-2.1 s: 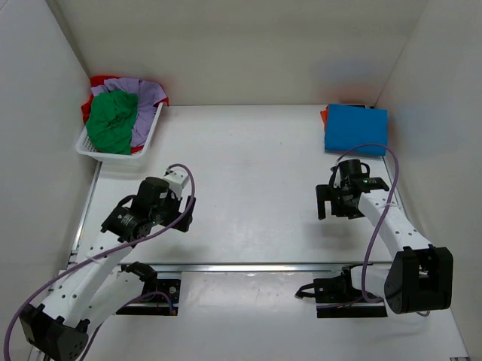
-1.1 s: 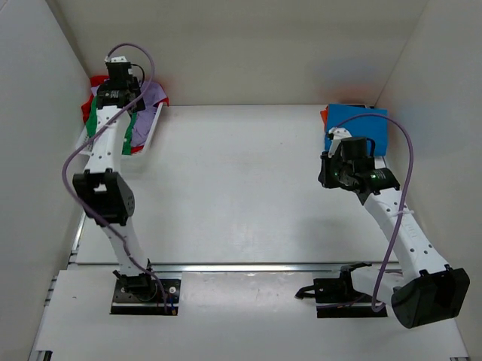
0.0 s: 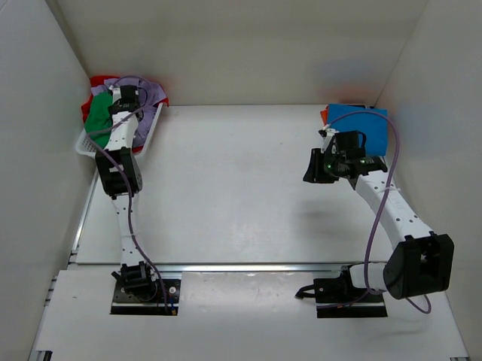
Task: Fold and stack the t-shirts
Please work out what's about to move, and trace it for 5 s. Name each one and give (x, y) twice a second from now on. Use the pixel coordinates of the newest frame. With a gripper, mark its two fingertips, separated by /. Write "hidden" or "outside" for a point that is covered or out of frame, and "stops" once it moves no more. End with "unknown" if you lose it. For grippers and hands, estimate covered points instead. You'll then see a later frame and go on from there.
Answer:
green t-shirt: (110, 120) (153, 63) (234, 178) (238, 183) (238, 183) (221, 177) (207, 166) (253, 169) (247, 204) (247, 204) (246, 199)
robot's left gripper: (112, 130)/(117, 129) (125, 58)/(132, 56) (187, 201)/(207, 195) (190, 203)/(208, 196) (202, 183)/(214, 177) (207, 169)/(207, 169) (211, 115)/(211, 115) (221, 116)/(223, 115) (195, 180)/(207, 171) (188, 171)/(203, 164) (200, 171)/(200, 171)
robot's right gripper: (304, 179)/(308, 179) (300, 187)/(304, 187) (297, 190)/(305, 189) (267, 203)/(274, 202) (242, 205)/(253, 201) (248, 202)/(248, 202) (275, 184)/(277, 183) (281, 190)/(292, 189) (282, 202)/(296, 201) (299, 211)/(316, 214) (300, 205)/(300, 205)

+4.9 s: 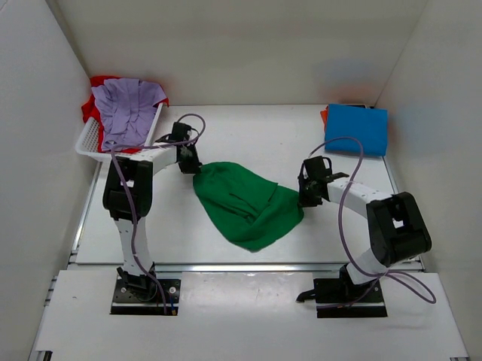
green t-shirt: (246, 205) (248, 154) (254, 161) (252, 196) (258, 208) (258, 208) (256, 200) (251, 168) (259, 155) (241, 166) (231, 99)
robot's left gripper: (200, 171)/(200, 171) (180, 130)/(181, 130) (136, 110)/(137, 109) (161, 142)/(164, 140) (164, 186)/(183, 178) (160, 218)/(182, 210) (173, 215)/(173, 215) (161, 103)/(161, 103) (149, 102)/(149, 102) (168, 112)/(168, 112) (130, 54)/(130, 54)
robot's right gripper: (299, 204)/(299, 204) (340, 146)/(340, 146) (390, 143)/(390, 143) (359, 151)/(359, 151) (323, 174)/(338, 178) (299, 241)/(317, 243) (303, 256)/(305, 256) (326, 152)/(326, 152) (354, 149)/(354, 149) (328, 138)/(328, 138) (353, 81)/(353, 81)

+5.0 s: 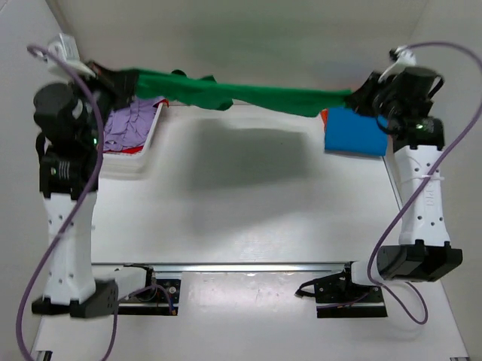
green t-shirt: (230, 93) (245, 158) (241, 185) (241, 182) (240, 176) (240, 175) (240, 175) (240, 175) (240, 175) (240, 176) (238, 188)
robot's left gripper: (134, 73)/(134, 73) (179, 206)/(179, 206) (182, 219)/(182, 219) (177, 194)/(177, 194) (180, 177)/(180, 177) (171, 153)/(184, 145) (178, 190)/(185, 186) (180, 200)/(187, 196) (179, 202)/(188, 198) (184, 201)/(192, 198) (181, 222)/(187, 220)
robot's right gripper: (348, 100)/(348, 100) (322, 196)/(322, 196) (323, 233)/(323, 233) (324, 223)/(324, 223) (323, 209)/(323, 209) (322, 183)/(328, 186) (324, 197)/(324, 197) (314, 205)/(314, 205) (325, 184)/(325, 184) (311, 203)/(311, 203) (310, 217)/(310, 217)

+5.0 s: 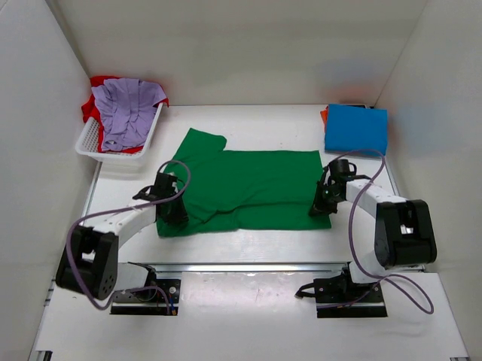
green t-shirt: (238, 188) (239, 196) (239, 196) (239, 196) (240, 197) (241, 198) (242, 201) (242, 210) stops
robot's left gripper: (182, 220)/(188, 218) (173, 200)/(187, 195) (177, 142)/(195, 135) (179, 143)/(197, 137) (194, 144)/(195, 144) (193, 147)/(193, 147) (181, 162)/(181, 162) (173, 184)/(173, 184) (169, 196)/(169, 196) (167, 201)/(172, 198) (188, 217)/(192, 215)
robot's right gripper: (310, 214)/(310, 214) (316, 205)/(319, 206) (312, 165)/(324, 170) (316, 155)/(330, 161) (312, 161)/(323, 165) (317, 161)/(317, 161) (321, 173)/(321, 173) (323, 189)/(323, 189) (324, 197)/(324, 197) (320, 192)/(327, 193) (314, 196)/(314, 196)

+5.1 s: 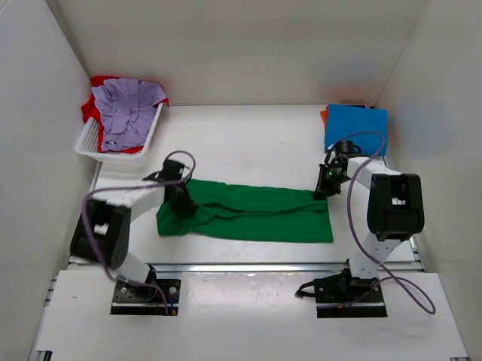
green t-shirt: (242, 212) (258, 184) (253, 187) (252, 187) (250, 187) (249, 188) (246, 184) (243, 173) (243, 168) stops
robot's left gripper: (191, 210)/(195, 209) (236, 138)/(238, 137) (222, 129)/(232, 122) (219, 181)/(238, 176) (222, 250)/(243, 248) (231, 253)/(231, 253) (224, 260)/(224, 260) (219, 199)/(220, 198) (206, 172)/(219, 162) (212, 212)/(224, 201) (223, 205)/(223, 205)
robot's right gripper: (313, 197)/(313, 197) (286, 229)/(286, 229) (277, 233)/(277, 233) (287, 224)/(297, 226) (282, 245)/(290, 247) (285, 252)/(285, 252) (283, 261)/(283, 261) (276, 203)/(276, 203) (272, 166)/(280, 168) (273, 212)/(282, 215) (271, 208)/(271, 208)

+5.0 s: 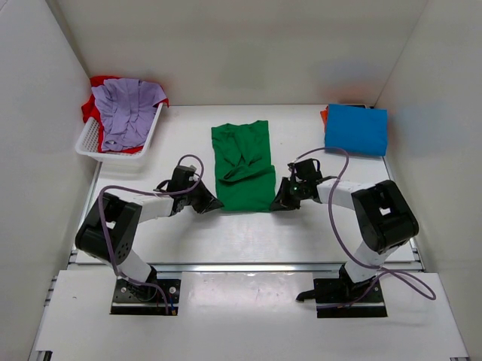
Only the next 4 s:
green t-shirt: (243, 168) (235, 192) (235, 187) (232, 178) (227, 182) (241, 175) (285, 152) (330, 129) (349, 119)
robot's left gripper: (223, 205)/(223, 205) (218, 232)/(218, 232) (212, 215)/(212, 215) (194, 156)/(202, 145) (187, 172)/(195, 160) (183, 174)/(191, 163) (188, 181)/(195, 171) (185, 186)/(197, 172) (188, 185)/(206, 177)
robot's right gripper: (271, 208)/(271, 208) (274, 223)/(274, 223) (269, 204)/(269, 204) (264, 152)/(275, 154) (250, 166)/(260, 167) (254, 170)/(254, 169) (323, 115)/(323, 115) (372, 109)/(373, 109) (359, 108)/(386, 108)

